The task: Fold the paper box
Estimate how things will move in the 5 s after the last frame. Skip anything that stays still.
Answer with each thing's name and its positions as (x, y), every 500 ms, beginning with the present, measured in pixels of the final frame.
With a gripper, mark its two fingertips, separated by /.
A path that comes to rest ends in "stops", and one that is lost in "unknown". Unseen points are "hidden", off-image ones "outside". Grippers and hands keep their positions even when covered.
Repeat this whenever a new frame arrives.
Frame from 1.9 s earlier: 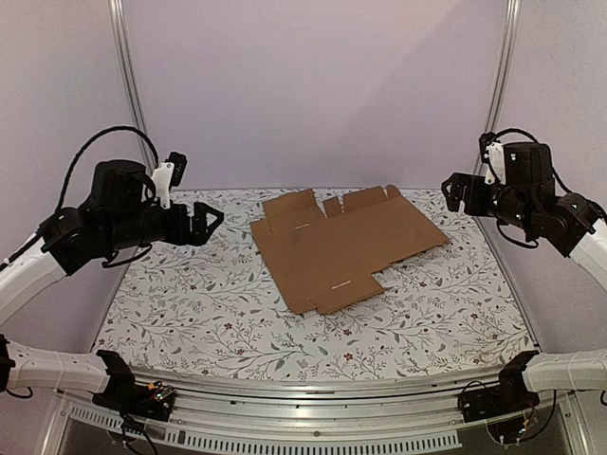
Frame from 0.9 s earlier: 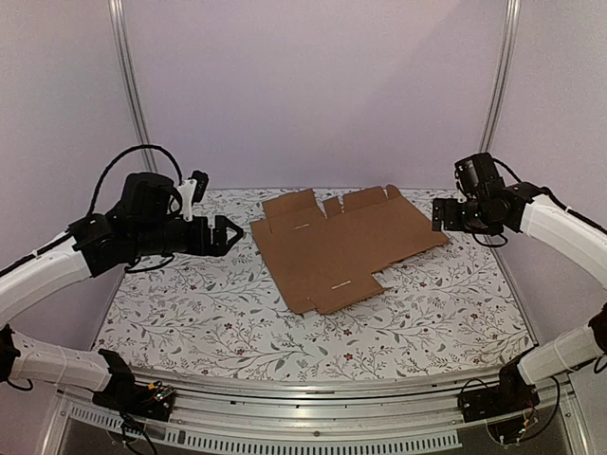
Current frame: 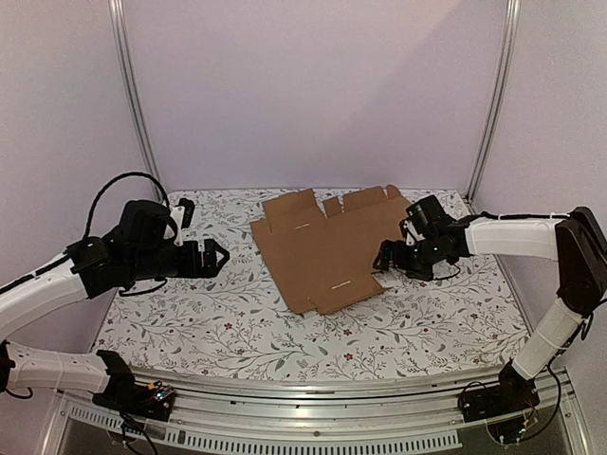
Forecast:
brown cardboard box blank: (337, 246) (332, 248) (322, 248) (317, 247) (317, 247) (317, 247) (317, 247) (317, 247) (313, 249) (331, 250) (336, 252)
robot's left gripper: (194, 257)/(228, 255) (192, 267)/(225, 261) (193, 269)/(226, 261) (192, 284)/(221, 266) (230, 305)/(243, 278) (260, 289)/(265, 271) (260, 289)/(264, 276) (259, 290)/(261, 286) (253, 293)/(253, 293) (247, 269)/(247, 269) (241, 252)/(241, 252)
robot's right gripper: (374, 265)/(405, 274) (353, 287)/(380, 292) (295, 296)/(319, 298) (258, 285)/(284, 287) (308, 265)/(341, 260) (348, 266)/(383, 257) (352, 265)/(387, 257) (353, 267)/(388, 258) (353, 268)/(388, 259) (360, 252)/(397, 238) (358, 216)/(390, 187)

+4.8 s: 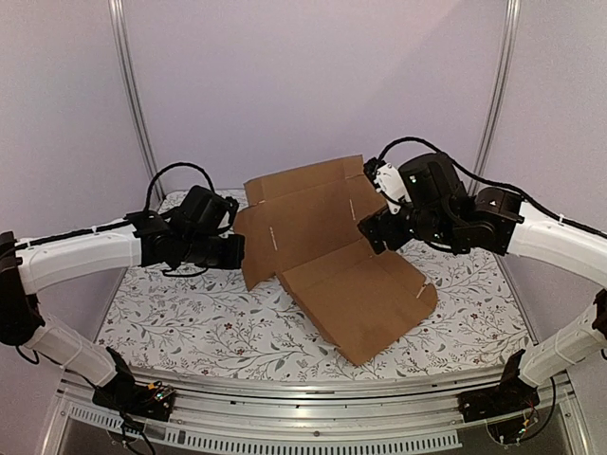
brown cardboard box blank: (335, 251) (338, 255) (341, 258) (343, 260) (341, 263) (333, 265) (325, 268) (316, 266) (302, 254) (288, 227) (289, 242)
robot's left gripper: (242, 256)/(242, 256) (244, 248)/(244, 248) (248, 244)/(248, 244) (250, 247)/(250, 247) (248, 247)/(248, 247) (242, 236)/(245, 239) (228, 257)/(236, 260) (221, 249)/(234, 253) (198, 233)/(214, 237) (180, 201)/(198, 206) (256, 181)/(259, 182)
robot's right gripper: (360, 227)/(395, 203) (344, 217)/(363, 178) (352, 207)/(363, 169) (353, 197)/(360, 168) (354, 190)/(356, 182) (349, 192)/(349, 191) (342, 204)/(342, 203) (346, 207)/(346, 206) (343, 168)/(344, 167) (356, 155)/(356, 154) (352, 186)/(352, 185)

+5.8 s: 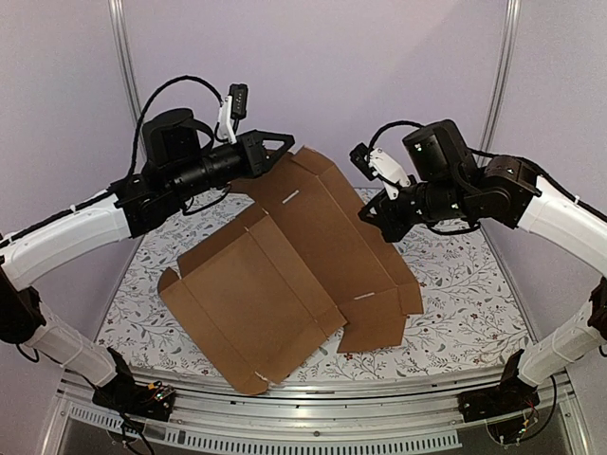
brown cardboard box blank: (289, 268) (289, 271) (288, 270) (286, 265) (284, 261) (280, 254) (284, 253) (295, 251) (313, 249) (321, 239) (323, 229)
robot's left gripper: (290, 139)/(290, 139) (295, 141)/(295, 141) (299, 163)/(299, 163) (307, 164)/(307, 164) (317, 174)/(317, 174) (321, 173)/(321, 173) (292, 183)/(296, 183) (249, 227)/(254, 228) (242, 220)/(246, 221) (254, 189)/(262, 189) (246, 153)/(253, 152)
robot's right gripper: (361, 215)/(361, 215) (359, 215)/(360, 214) (363, 202)/(364, 201) (354, 205)/(355, 205) (354, 200)/(355, 200) (349, 203)/(349, 202) (360, 206)/(361, 206) (370, 210)/(370, 210) (394, 216)/(394, 215) (419, 215)/(419, 214) (419, 206)/(419, 205)

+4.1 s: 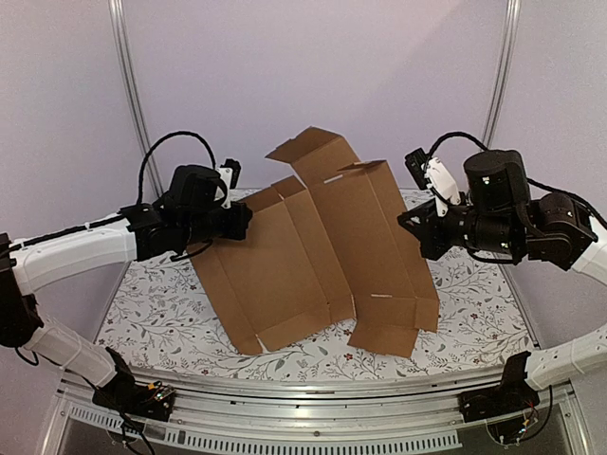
brown cardboard box blank: (319, 248) (322, 236) (323, 229) (324, 226) (324, 222) (325, 219) (327, 219) (325, 219) (322, 235) (332, 277) (344, 307)
robot's left gripper: (245, 214)/(250, 214) (253, 179)/(261, 179) (248, 154)/(255, 154) (255, 162)/(262, 161) (264, 166)/(270, 165) (274, 175)/(280, 174) (282, 180)/(288, 179) (271, 172)/(277, 171) (225, 182)/(233, 182) (206, 209)/(214, 209) (208, 232)/(216, 232)
robot's right gripper: (399, 219)/(400, 219) (419, 214)/(419, 214) (418, 206)/(418, 206) (417, 204)/(417, 204) (414, 201)/(414, 200) (405, 200)/(406, 199) (405, 200)/(405, 200) (398, 201)/(398, 201) (400, 185)/(400, 185) (379, 204)/(379, 204) (361, 223)/(361, 222)

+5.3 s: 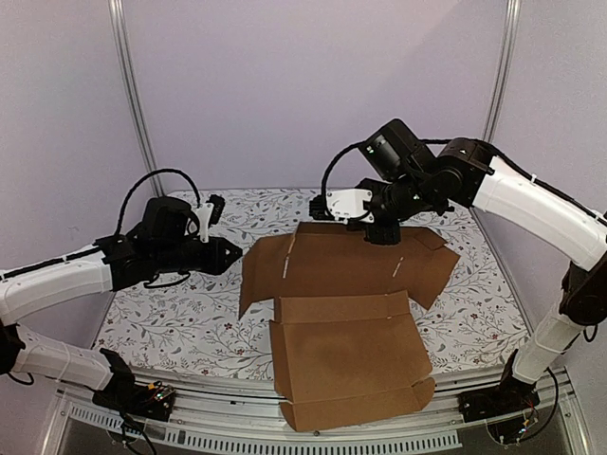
brown cardboard box blank: (347, 318) (348, 315) (351, 314) (352, 312) (352, 305) (350, 302) stops
robot's left gripper: (236, 252)/(241, 252) (256, 268)/(259, 269) (266, 273)/(269, 273) (269, 274)/(273, 274) (273, 275)/(277, 275) (264, 272)/(270, 272) (244, 302)/(253, 301) (262, 321)/(272, 316) (261, 322)/(272, 318) (263, 334)/(272, 331) (266, 335)/(275, 332)
robot's right gripper: (351, 227)/(351, 227) (348, 224)/(348, 223) (348, 225)/(348, 224) (346, 229)/(346, 228) (351, 215)/(351, 214) (355, 213)/(355, 212) stops

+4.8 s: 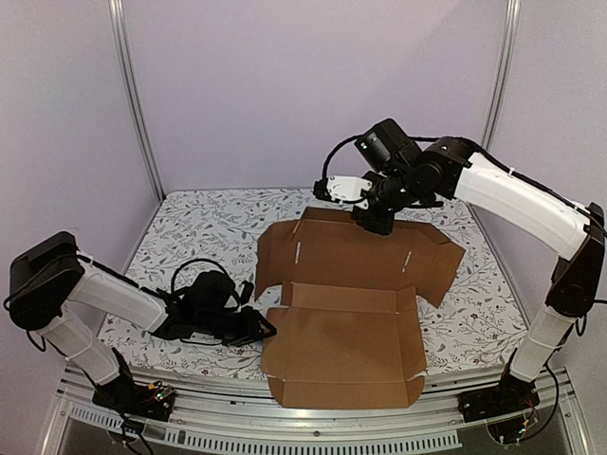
brown cardboard box blank: (348, 304) (344, 302) (342, 303) (342, 304) (339, 310) (340, 309) (341, 308) (342, 313) (351, 335) (356, 347) (355, 344)
robot's left gripper: (267, 335)/(275, 332) (256, 331)/(268, 328) (234, 319)/(248, 318) (204, 275)/(220, 274) (229, 247)/(241, 247) (252, 258)/(259, 258) (261, 275)/(267, 276) (262, 279)/(270, 282) (263, 286)/(271, 290) (268, 291)/(276, 296) (271, 299)/(278, 303)
robot's right gripper: (354, 217)/(354, 216) (358, 216)/(358, 215) (358, 215)/(358, 214) (358, 219)/(359, 219) (358, 221)/(358, 220) (358, 219)/(358, 218) (356, 219)/(356, 219) (353, 226)/(353, 225) (345, 239)/(345, 238) (342, 259)/(342, 259) (338, 255)/(338, 255)

